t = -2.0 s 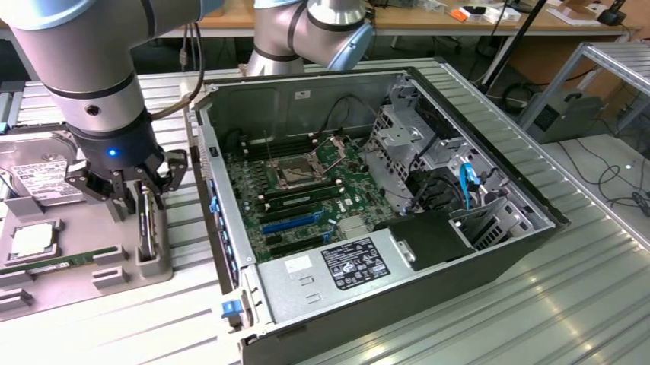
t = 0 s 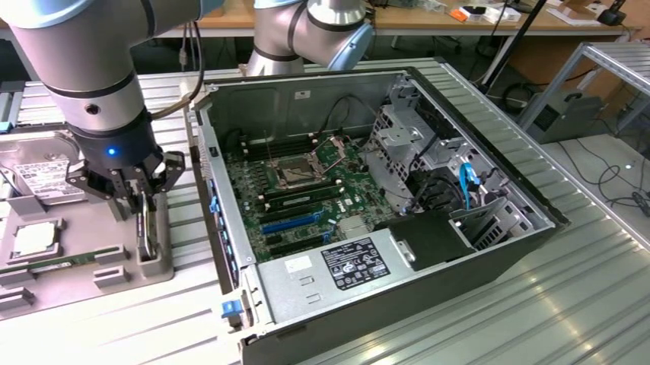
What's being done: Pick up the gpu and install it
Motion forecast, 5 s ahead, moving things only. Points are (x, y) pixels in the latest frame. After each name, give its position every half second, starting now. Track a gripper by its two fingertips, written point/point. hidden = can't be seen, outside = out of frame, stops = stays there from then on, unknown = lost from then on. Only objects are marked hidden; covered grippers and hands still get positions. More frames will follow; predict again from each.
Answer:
graphics card: (147, 223) (146, 222) (144, 219) (143, 215) (142, 211) (141, 207) (140, 202) (138, 197) (137, 192) stops
gripper: (154, 206)/(141, 208) (153, 202)/(139, 205) (151, 199)/(138, 201) (150, 196)/(137, 198) (149, 192)/(135, 194) (147, 187)/(133, 189) (146, 182)/(131, 184) (144, 176)/(129, 178) (142, 172)/(127, 174) stops

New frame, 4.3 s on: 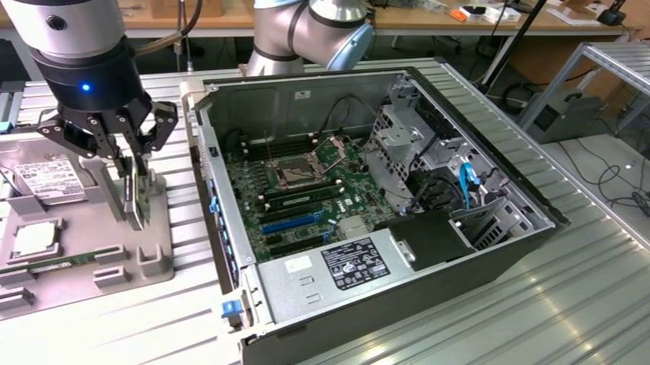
graphics card: (136, 189) (137, 189) (137, 189) (138, 189) (138, 190) (134, 181) (132, 175) (129, 169) (127, 163) (126, 157) (124, 152)
gripper: (142, 170)/(127, 172) (142, 169)/(126, 171) (143, 171)/(128, 174) (143, 174)/(128, 176) (142, 169)/(127, 172) (140, 163)/(124, 165) (138, 156)/(122, 159) (137, 150)/(120, 153) (134, 143)/(117, 145) (132, 136)/(114, 139) (129, 128)/(111, 131)

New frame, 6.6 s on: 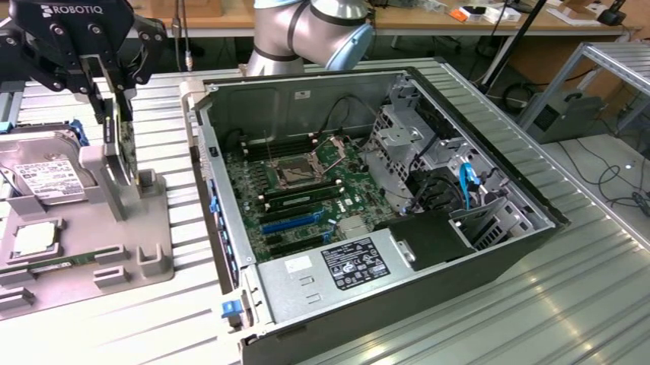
graphics card: (118, 137) (128, 135) (138, 134) (148, 132) (158, 130) (167, 129) (174, 128) (179, 127) (186, 126) (191, 125) (196, 124)
gripper: (125, 116)/(107, 118) (139, 114)/(121, 116) (147, 113)/(129, 115) (156, 113)/(139, 115) (166, 112)/(149, 114) (171, 111)/(154, 113) (179, 110)/(163, 112) (183, 110)/(166, 112) (188, 109)/(172, 111) (193, 109)/(177, 111) (199, 108)/(183, 110)

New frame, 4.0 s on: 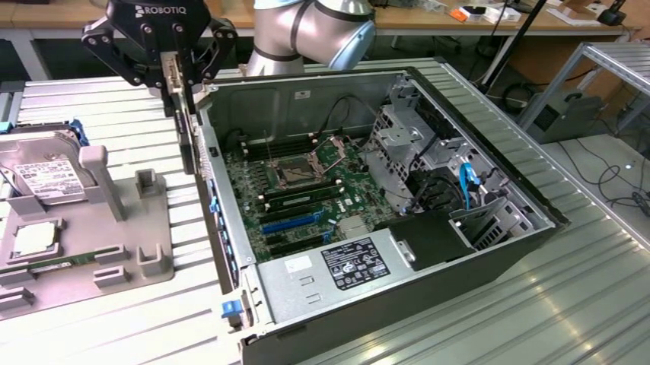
graphics card: (186, 126) (191, 125) (196, 124) (203, 123) (209, 122) (215, 122) (221, 121) (227, 121) (235, 119) (243, 118) (250, 118)
gripper: (188, 109)/(172, 111) (193, 109)/(177, 111) (199, 108)/(183, 110) (205, 108)/(189, 109) (210, 107)/(194, 109) (216, 107)/(200, 108) (222, 106)/(207, 108) (230, 105)/(215, 107) (237, 104)/(223, 106) (246, 104)/(231, 105) (252, 103)/(238, 104)

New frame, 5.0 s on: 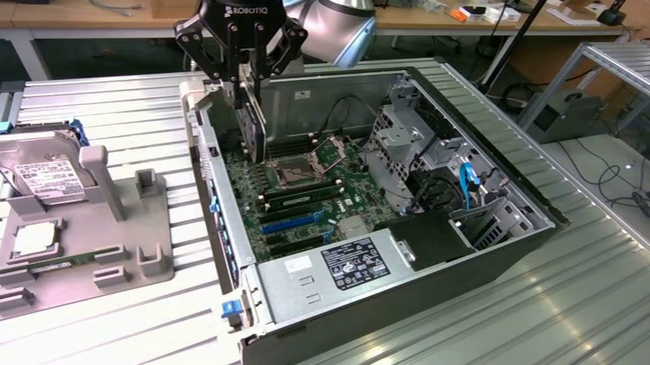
graphics card: (250, 118) (254, 117) (260, 117) (267, 116) (273, 115) (278, 114) (283, 114) (288, 113) (292, 113) (296, 113) (301, 112)
gripper: (252, 103)/(238, 104) (256, 102)/(242, 104) (263, 102)/(249, 103) (269, 101)/(255, 103) (275, 101)/(261, 102) (280, 100)/(266, 102) (286, 100)/(272, 101) (290, 99)/(277, 101) (294, 99)/(281, 101) (297, 99)/(284, 100) (303, 99)/(290, 100)

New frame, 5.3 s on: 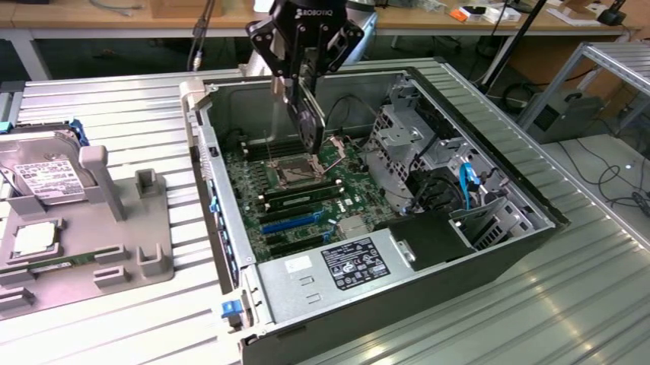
graphics card: (305, 112) (309, 112) (314, 113) (319, 115) (323, 117) (327, 119) (330, 121) (334, 123) (339, 125) (343, 128) (348, 130)
gripper: (306, 98)/(293, 100) (310, 98)/(297, 100) (314, 99)/(301, 100) (319, 100)/(307, 102) (326, 102)/(314, 103) (331, 103)/(319, 105) (333, 106)/(321, 108) (335, 108)/(324, 110) (338, 109)/(327, 111) (343, 110)/(332, 112) (350, 112)/(339, 113)

